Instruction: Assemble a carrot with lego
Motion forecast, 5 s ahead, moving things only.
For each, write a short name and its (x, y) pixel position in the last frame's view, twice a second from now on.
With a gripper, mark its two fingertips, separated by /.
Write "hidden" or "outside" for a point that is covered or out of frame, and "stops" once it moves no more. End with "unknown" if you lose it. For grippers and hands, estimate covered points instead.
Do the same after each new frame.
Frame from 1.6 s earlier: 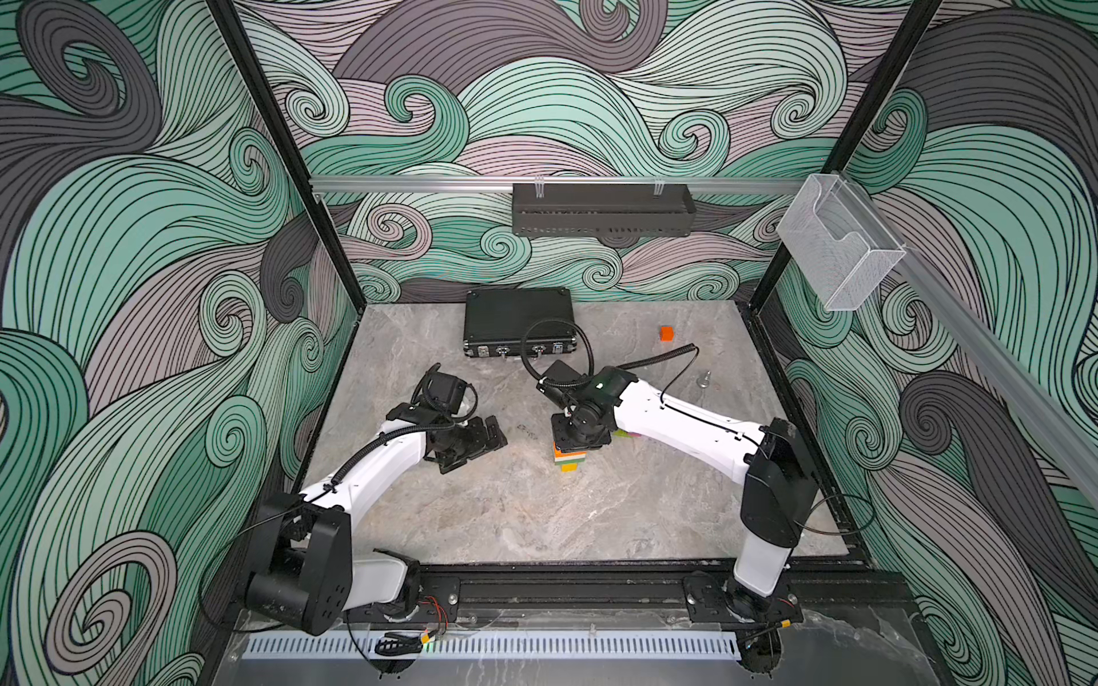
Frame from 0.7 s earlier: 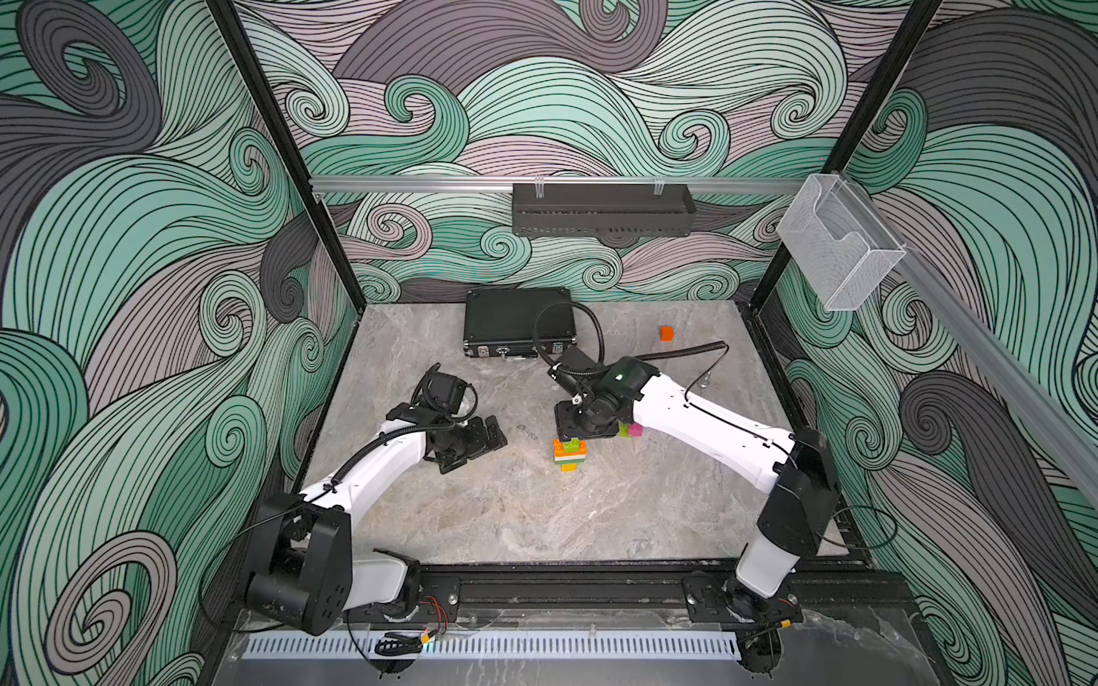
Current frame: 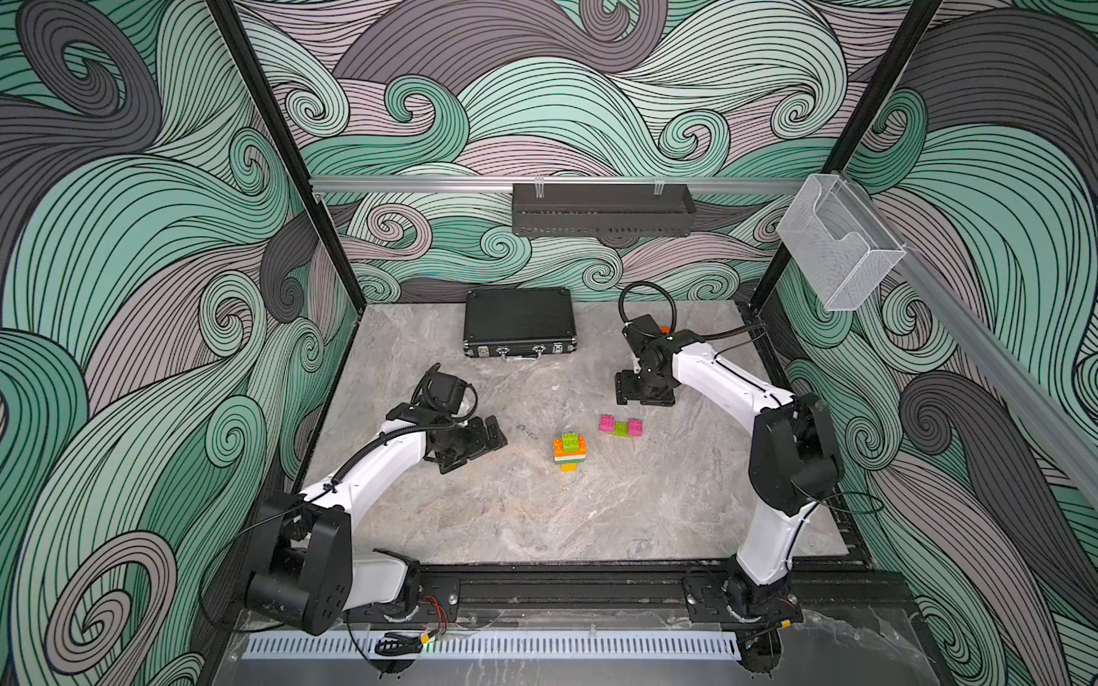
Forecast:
pink and lime lego piece: (621, 425) (621, 430) (621, 436) (621, 440) (621, 442) (622, 442) (623, 442) (623, 439) (620, 408) (602, 402) (580, 417)
robot's right gripper: (618, 401)/(650, 402) (607, 409)/(636, 413) (608, 424)/(638, 430) (609, 425)/(635, 431) (612, 433)/(639, 438) (614, 448)/(637, 441) (614, 451)/(630, 442) (615, 446)/(625, 441) (613, 422)/(623, 416) (592, 408)/(598, 397) (580, 428)/(579, 414)

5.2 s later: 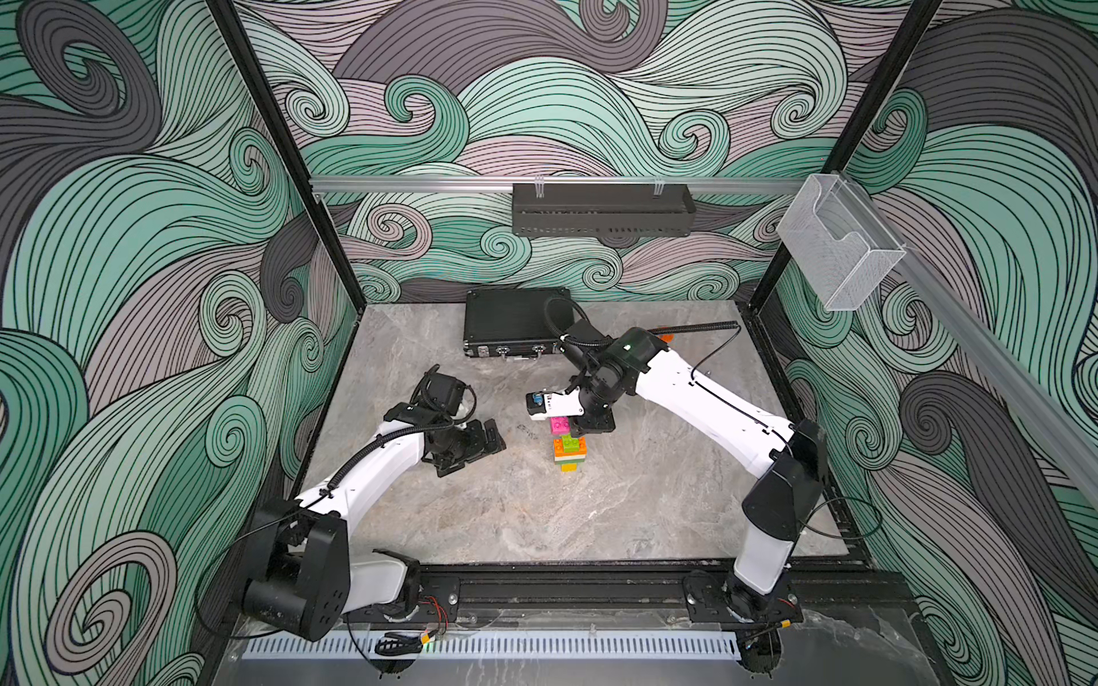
robot's right gripper: (574, 433)/(572, 419) (569, 441)/(567, 427) (572, 442)/(570, 429) (571, 443)/(569, 430) (571, 444)/(569, 432) (571, 446)/(569, 433) (571, 446)/(570, 433) (571, 445)/(569, 433) (572, 452)/(570, 432) (572, 442)/(571, 410) (594, 454)/(606, 421)

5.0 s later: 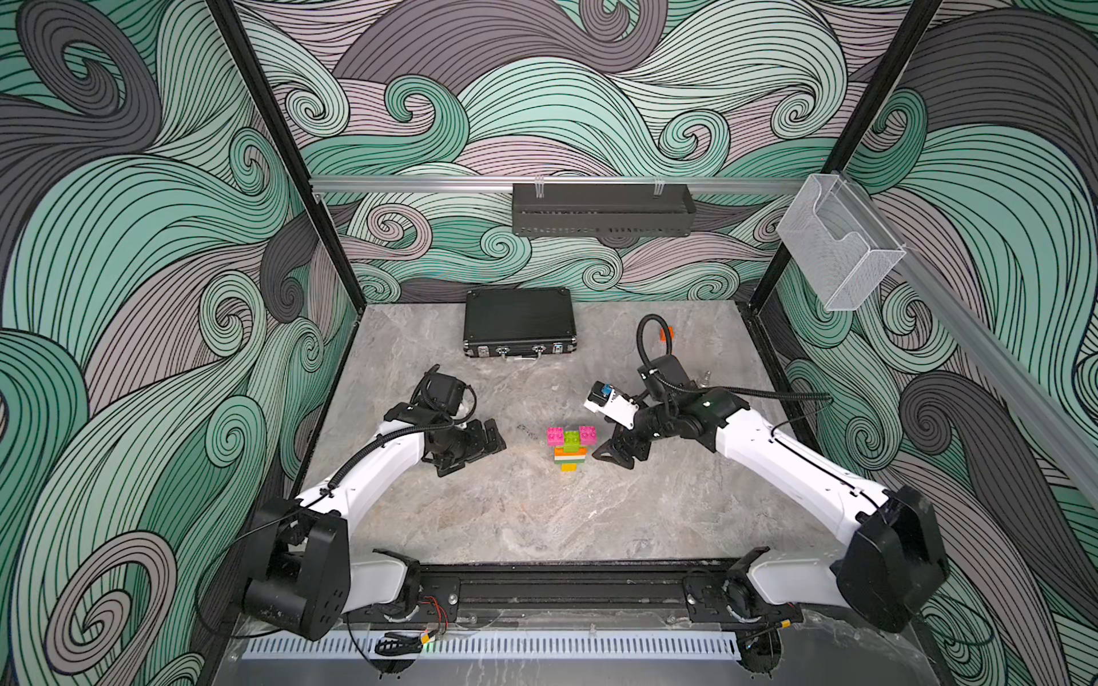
pink and lime lego piece: (571, 437) (571, 437) (571, 437) (571, 437) (571, 437) (571, 435) (570, 428) (568, 418) (564, 413) (564, 425) (565, 432)
robot's right gripper: (594, 454)/(606, 421) (585, 470)/(596, 436) (576, 464)/(585, 432) (571, 460)/(579, 428) (569, 458)/(576, 430) (567, 462)/(572, 438) (563, 453)/(566, 439) (561, 444)/(563, 435) (562, 442)/(564, 437) (565, 457)/(568, 456) (566, 463)/(570, 464)

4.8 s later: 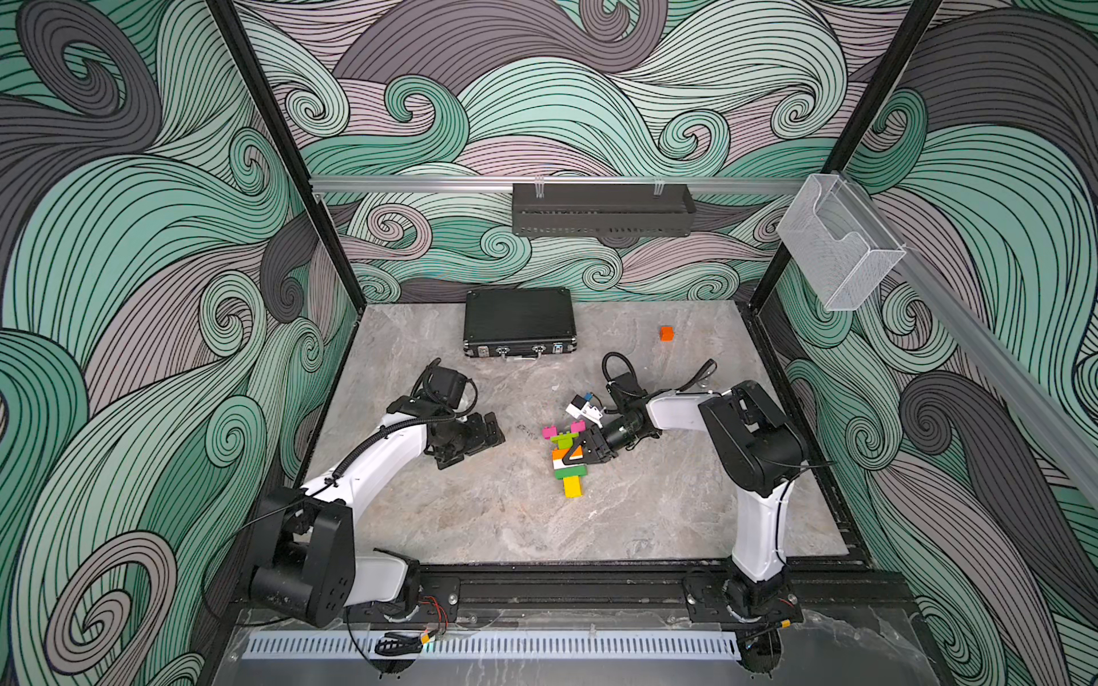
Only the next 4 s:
robot's left gripper: (465, 456)/(503, 440) (465, 456)/(503, 440) (465, 455)/(503, 439) (465, 454)/(503, 438) (464, 454)/(502, 437) (448, 433)/(489, 422) (406, 415)/(450, 411) (403, 407)/(445, 403) (390, 399)/(433, 392)
robot's right gripper: (565, 462)/(569, 463) (564, 461)/(569, 463) (564, 460)/(572, 464) (564, 453)/(582, 460) (578, 457)/(604, 460) (608, 430)/(638, 422) (661, 407)/(699, 401) (666, 402)/(706, 395) (666, 401)/(705, 394)

